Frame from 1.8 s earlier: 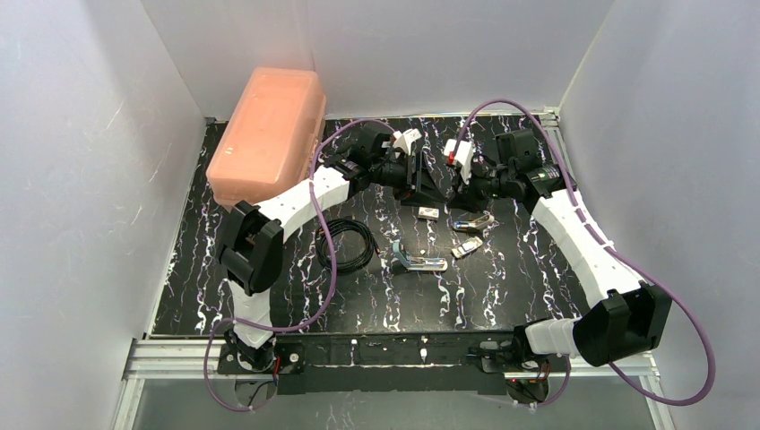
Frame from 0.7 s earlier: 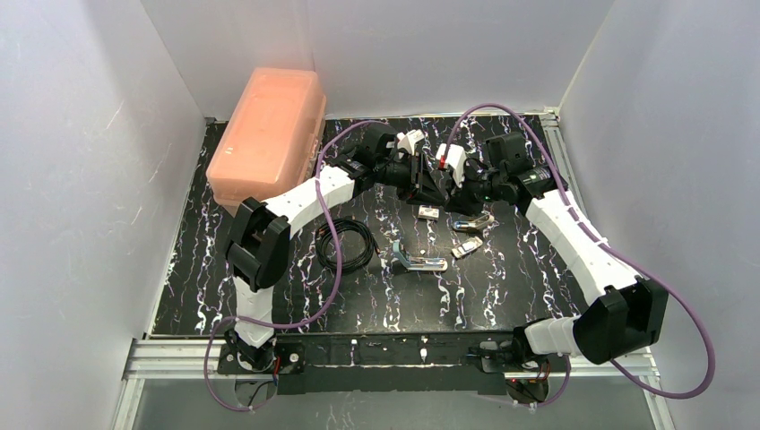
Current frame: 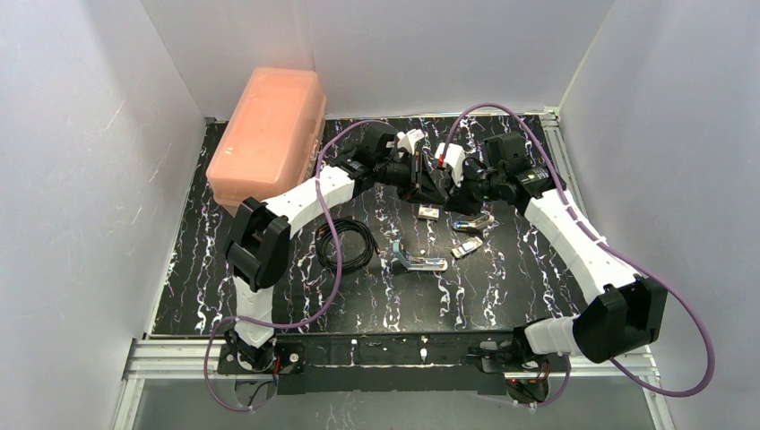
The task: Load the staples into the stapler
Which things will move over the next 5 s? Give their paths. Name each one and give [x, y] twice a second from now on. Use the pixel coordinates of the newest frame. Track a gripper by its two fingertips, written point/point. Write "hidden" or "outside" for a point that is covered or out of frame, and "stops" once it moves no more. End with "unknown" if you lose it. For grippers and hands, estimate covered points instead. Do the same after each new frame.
robot's left gripper: [444, 202]/[446, 201] [444, 202]/[445, 202] [443, 203]/[444, 203] [442, 205]/[443, 205] [437, 203]/[438, 202] [424, 208]/[425, 209] [421, 214]/[422, 215] [419, 220]/[419, 221] [419, 220]/[419, 221] [418, 220]/[418, 222] [416, 210]/[419, 224]
robot's right gripper: [444, 207]/[445, 204] [443, 207]/[445, 204] [443, 208]/[445, 204] [441, 210]/[446, 201] [442, 217]/[448, 203] [434, 221]/[440, 205] [420, 231]/[421, 218] [418, 229]/[418, 224] stops

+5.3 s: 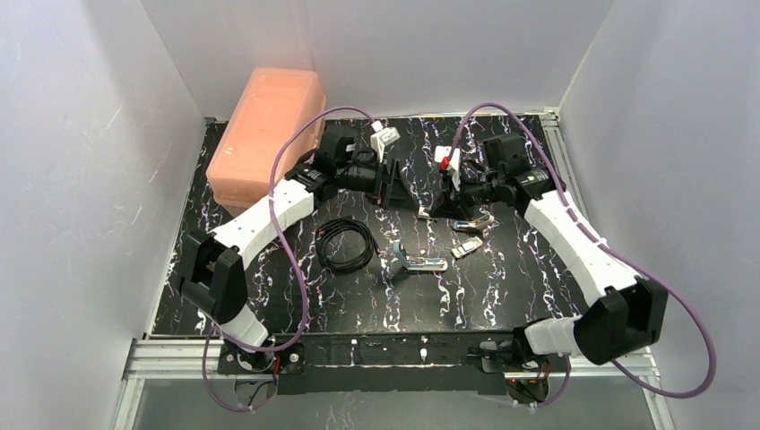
robot's left gripper: [409, 204]/[420, 208] [418, 206]/[431, 197] [425, 200]/[433, 192] [430, 201]/[436, 195] [432, 200]/[436, 196] [432, 199]/[435, 196] [432, 199]/[434, 197] [432, 201]/[434, 199] [428, 204]/[430, 203] [420, 207]/[421, 209] [419, 210]/[420, 212]
robot's right gripper: [429, 213]/[430, 212] [435, 207]/[435, 206] [433, 204]/[434, 202] [432, 205]/[433, 203] [432, 204]/[433, 202] [432, 202]/[432, 201] [432, 202]/[432, 201] [431, 206]/[434, 198] [433, 225]/[437, 209] [427, 227]/[431, 208] [422, 228]/[423, 209]

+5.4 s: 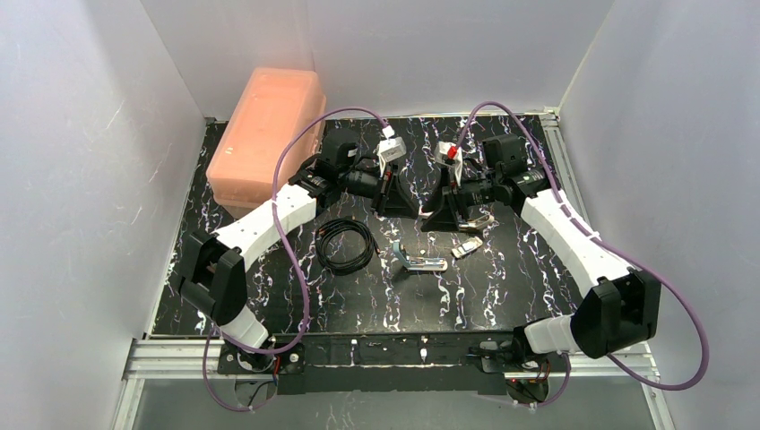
robot's left gripper: [419, 213]/[419, 215] [420, 214]/[420, 217] [420, 214]/[420, 217] [420, 217]/[420, 220] [420, 217]/[420, 219] [420, 217]/[420, 219] [420, 216]/[420, 218] [420, 215]/[420, 218] [420, 215]/[420, 218] [419, 211]/[420, 222] [407, 198]/[413, 217]
robot's right gripper: [420, 227]/[421, 210] [418, 226]/[418, 213] [417, 222]/[417, 215] [418, 220]/[417, 213] [418, 220]/[418, 213] [418, 221]/[418, 215] [418, 219]/[418, 217] [418, 219]/[418, 216] [418, 219]/[418, 217] [421, 218]/[421, 216] [443, 221]/[443, 219]

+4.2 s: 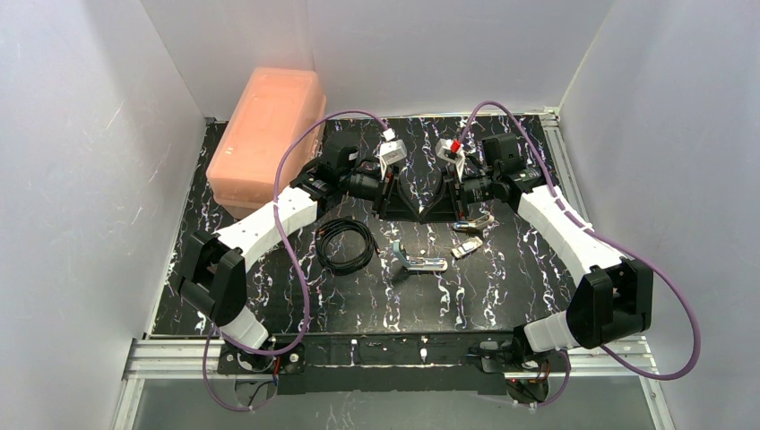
robot's left gripper: [420, 214]/[420, 219] [415, 206]/[417, 222] [403, 200]/[410, 219] [393, 215]/[402, 234] [384, 218]/[394, 236] [386, 208]/[396, 228] [386, 220]/[394, 242] [397, 209]/[407, 232] [409, 212]/[419, 236] [398, 229]/[401, 257] [398, 232]/[400, 259]
robot's right gripper: [418, 219]/[418, 216] [427, 221]/[427, 218] [455, 222]/[456, 219] [469, 232]/[470, 229] [467, 232]/[468, 229] [469, 224]/[470, 221] [464, 222]/[466, 219] [469, 220]/[471, 217] [474, 221]/[476, 218] [471, 229]/[472, 226] [472, 238]/[473, 236]

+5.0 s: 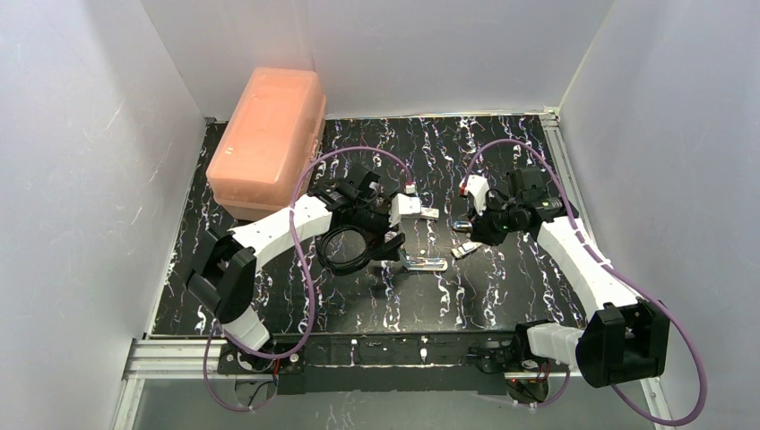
light blue stapler: [418, 260] [418, 260] [416, 260] [404, 242] [397, 230] stops
robot's left gripper: [398, 232]/[400, 259] [401, 241]/[402, 257] [399, 242]/[399, 251] [386, 220]/[388, 229] [378, 217]/[381, 227] [378, 206]/[384, 230] [412, 185]/[417, 213] [455, 205]/[459, 229] [459, 216]/[464, 235] [462, 221]/[464, 233] [459, 224]/[460, 232]
robot's right gripper: [472, 237]/[473, 235] [473, 239]/[474, 236] [473, 239]/[474, 236] [474, 239]/[476, 236] [474, 239]/[476, 236] [475, 239]/[477, 236] [490, 220]/[492, 218] [505, 212]/[507, 211] [510, 214]/[512, 213] stops

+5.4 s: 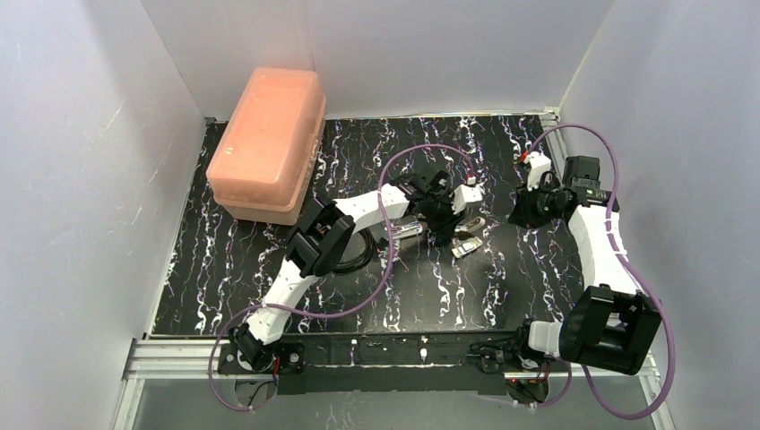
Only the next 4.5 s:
beige and metal stapler: [466, 227] [453, 234] [434, 267] [426, 283] [422, 290] [422, 290] [423, 290] [423, 290] [423, 290] [419, 295]
robot's left gripper: [451, 228]/[453, 235] [439, 232]/[441, 239] [424, 261]/[423, 268] [417, 277]/[414, 284] [419, 279]/[413, 293] [433, 271]/[425, 297] [447, 267]/[440, 294] [443, 278]/[437, 300] [440, 284]/[435, 304] [432, 296]/[425, 313]
robot's right gripper: [510, 219]/[513, 218] [510, 218]/[513, 217] [508, 221]/[510, 220] [505, 228]/[507, 227] [504, 231]/[506, 230] stops

